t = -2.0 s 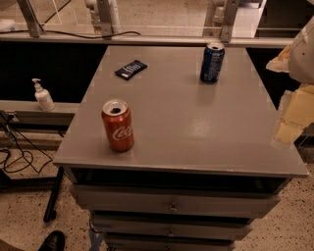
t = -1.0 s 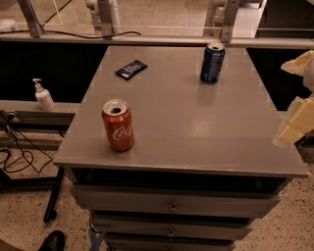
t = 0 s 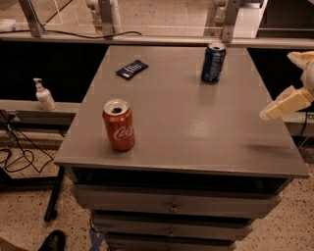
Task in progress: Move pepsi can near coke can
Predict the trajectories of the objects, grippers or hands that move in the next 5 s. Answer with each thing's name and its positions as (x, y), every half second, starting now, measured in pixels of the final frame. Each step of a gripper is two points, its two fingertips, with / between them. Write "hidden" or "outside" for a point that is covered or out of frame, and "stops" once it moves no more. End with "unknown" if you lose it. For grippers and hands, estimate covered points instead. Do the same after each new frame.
blue pepsi can: (212, 63) (212, 63) (212, 63) (212, 63) (212, 63) (212, 63) (212, 63) (214, 60) (215, 58) (216, 55) (215, 53)
robot gripper: (262, 115)/(289, 55) (249, 112)/(277, 62) (245, 110)/(275, 62) (235, 98)/(269, 57) (224, 85)/(260, 52) (210, 76)/(242, 50) (198, 70)/(220, 51) (201, 66)/(218, 50) (204, 61)/(216, 49) (206, 58)/(214, 48) (205, 55)/(213, 46)

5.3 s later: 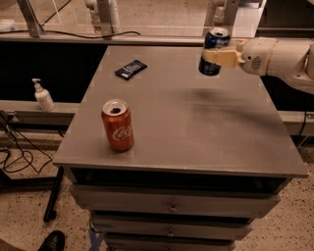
blue pepsi can: (214, 51) (210, 61) (206, 71) (196, 87) (183, 102) (168, 116) (156, 124) (150, 126) (146, 126) stops
robot gripper: (204, 54)/(212, 45) (200, 64)/(208, 53) (196, 75)/(205, 62) (186, 91)/(195, 77) (173, 109)/(182, 92) (159, 124)/(168, 105) (146, 134)/(155, 113) (141, 136)/(150, 115) (137, 136)/(146, 115) (136, 137)/(144, 114) (135, 139)/(142, 113)

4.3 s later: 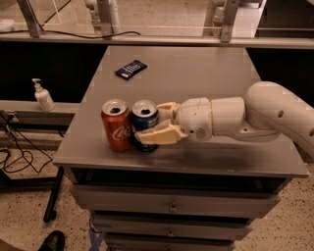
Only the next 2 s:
robot gripper: (136, 136)/(145, 114) (135, 138)/(143, 113) (149, 133)/(159, 99) (171, 124)/(184, 79) (192, 115)/(210, 59)

